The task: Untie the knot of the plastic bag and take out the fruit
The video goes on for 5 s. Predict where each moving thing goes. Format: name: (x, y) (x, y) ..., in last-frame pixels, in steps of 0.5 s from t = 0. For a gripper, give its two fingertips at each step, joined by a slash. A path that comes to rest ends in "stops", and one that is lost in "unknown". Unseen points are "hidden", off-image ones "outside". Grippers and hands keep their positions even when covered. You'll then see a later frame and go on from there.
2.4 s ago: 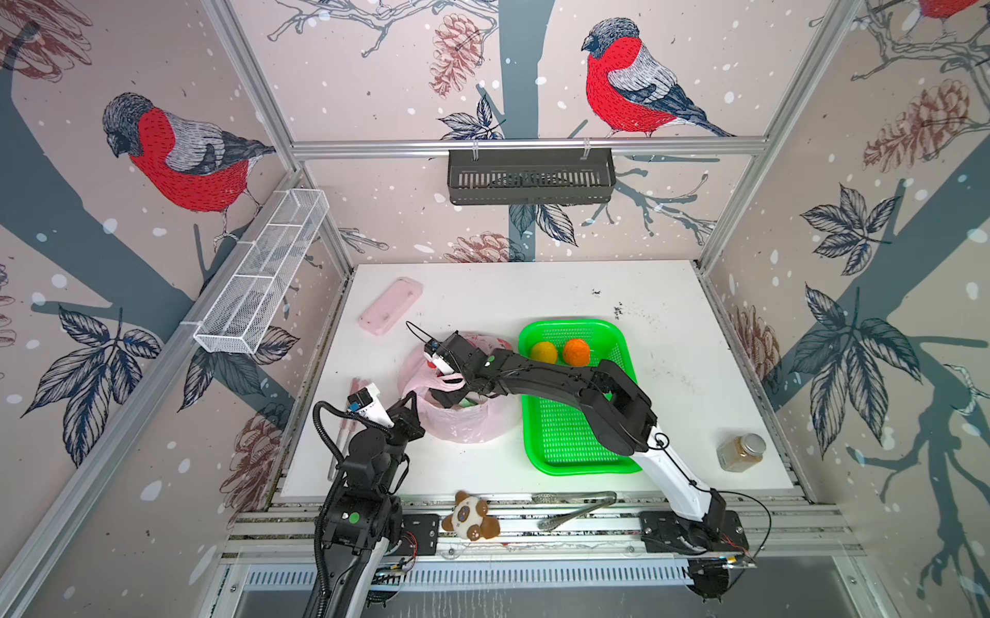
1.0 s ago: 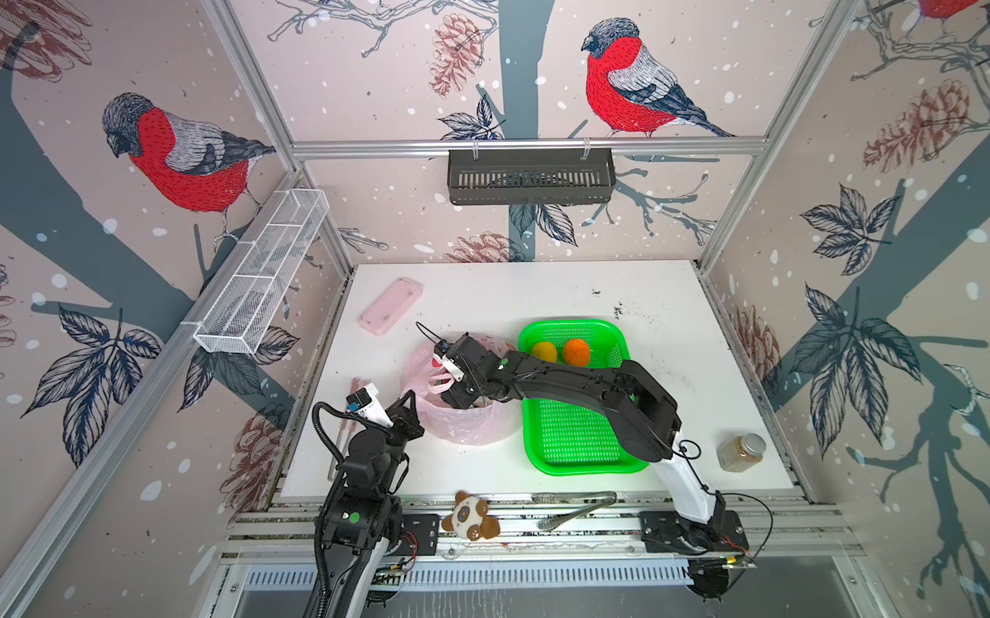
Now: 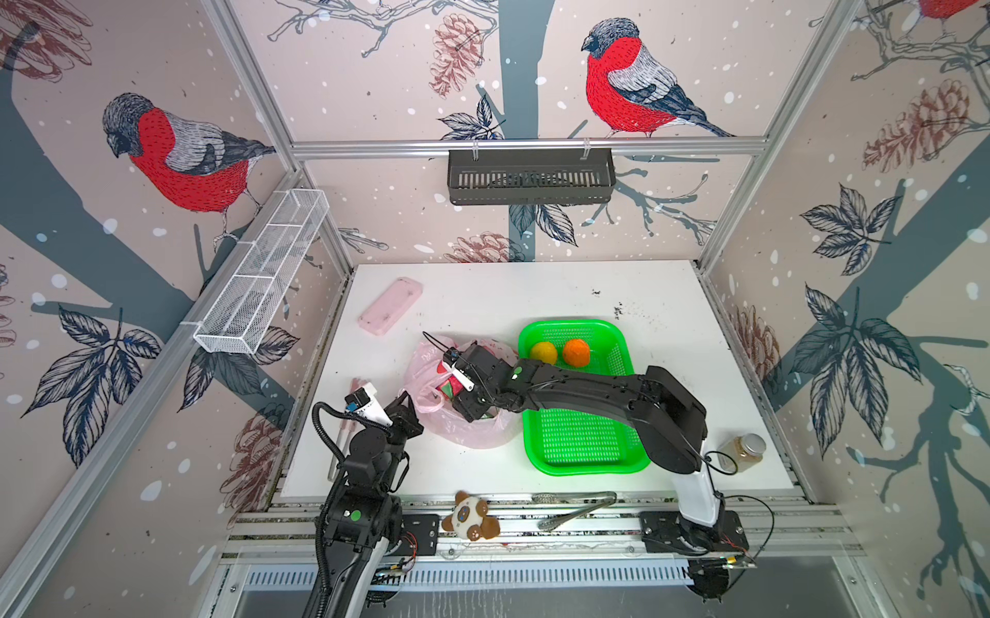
left gripper: (404, 391)/(413, 400) (401, 387)/(416, 408) (400, 382)/(421, 408) (395, 382)/(420, 406) (393, 381)/(418, 404) (394, 380)/(417, 403) (393, 378)/(416, 401) (397, 371)/(419, 396) stops

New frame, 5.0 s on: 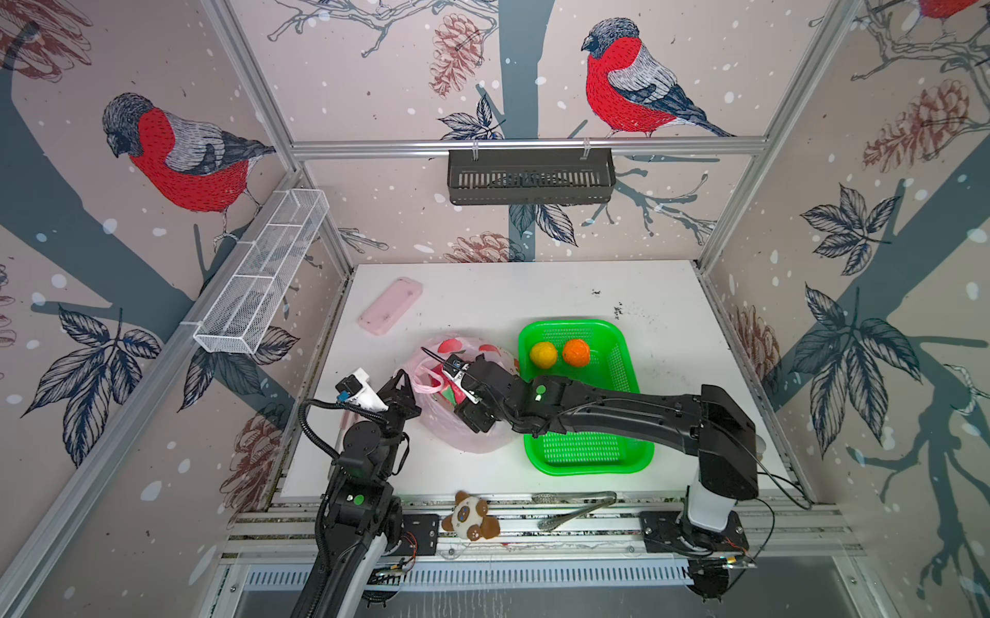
red dragon fruit with green tips: (455, 391) (452, 382) (445, 368) (437, 354) (427, 339) (413, 320) (419, 294) (457, 281) (516, 287) (556, 300) (572, 320)
right gripper: (450, 406)/(464, 380) (449, 399)/(463, 372) (442, 386)/(457, 360) (435, 372)/(450, 346) (426, 358)/(442, 331) (413, 340)/(429, 311) (417, 316)/(434, 286) (451, 301)/(472, 276) (508, 303)/(532, 284) (545, 313)/(570, 299) (559, 330)/(586, 320)

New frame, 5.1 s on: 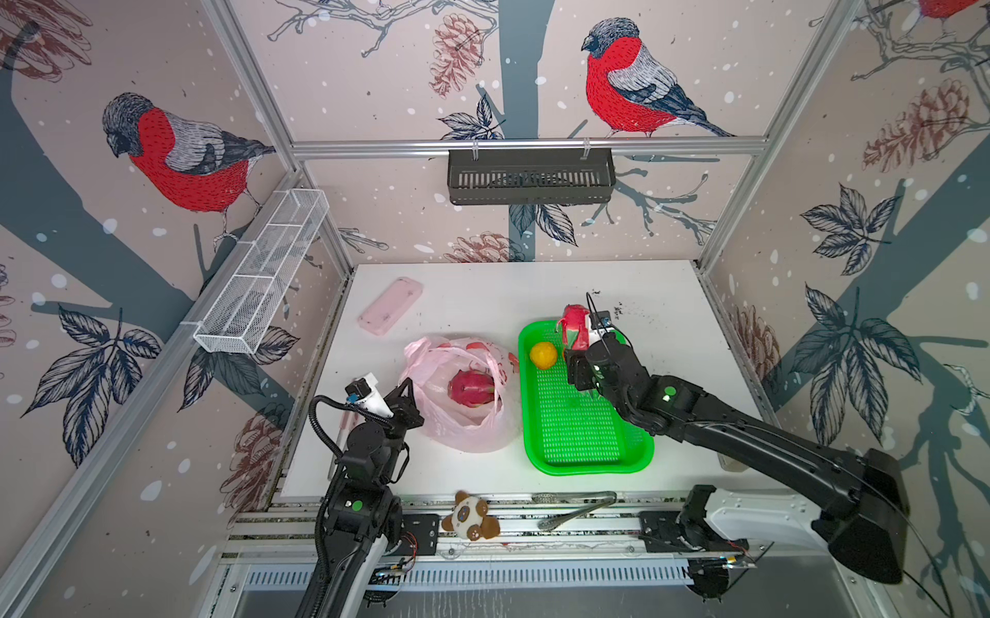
red dragon fruit with green tips: (575, 326) (572, 355) (564, 372) (556, 381) (552, 385) stops
right gripper: (562, 335)/(589, 326) (558, 363)/(586, 355) (551, 378)/(578, 370) (543, 386)/(570, 378) (539, 389)/(566, 380) stops

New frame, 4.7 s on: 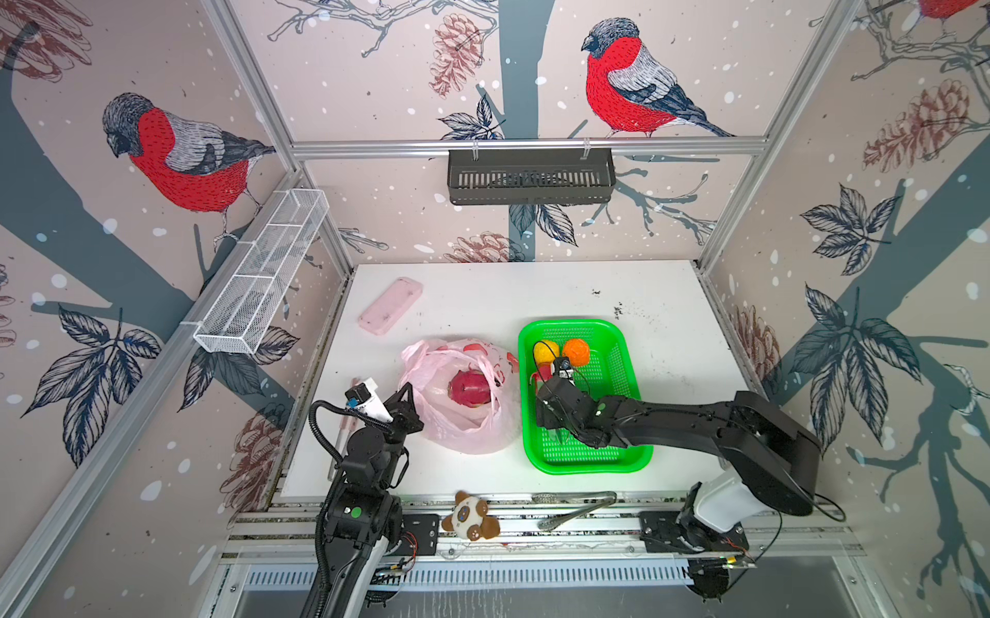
right gripper: (534, 389)/(563, 379) (532, 389)/(563, 379) (532, 388)/(563, 377) (534, 386)/(566, 375) (540, 378)/(571, 366) (538, 367)/(569, 353) (485, 369)/(509, 349) (436, 392)/(453, 369) (426, 403)/(442, 380) (440, 402)/(457, 380) (448, 401)/(465, 379)

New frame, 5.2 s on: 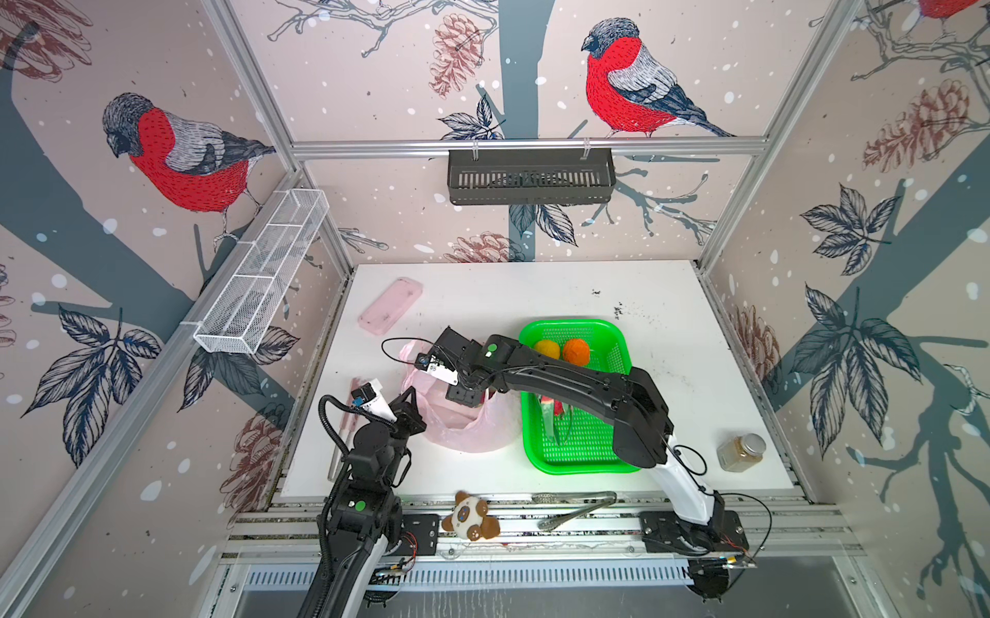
dark pink dragon fruit: hidden (469, 388) (467, 389) (466, 389) (464, 389) (463, 393) (463, 394) (460, 389) (457, 388) (455, 389) (447, 385)

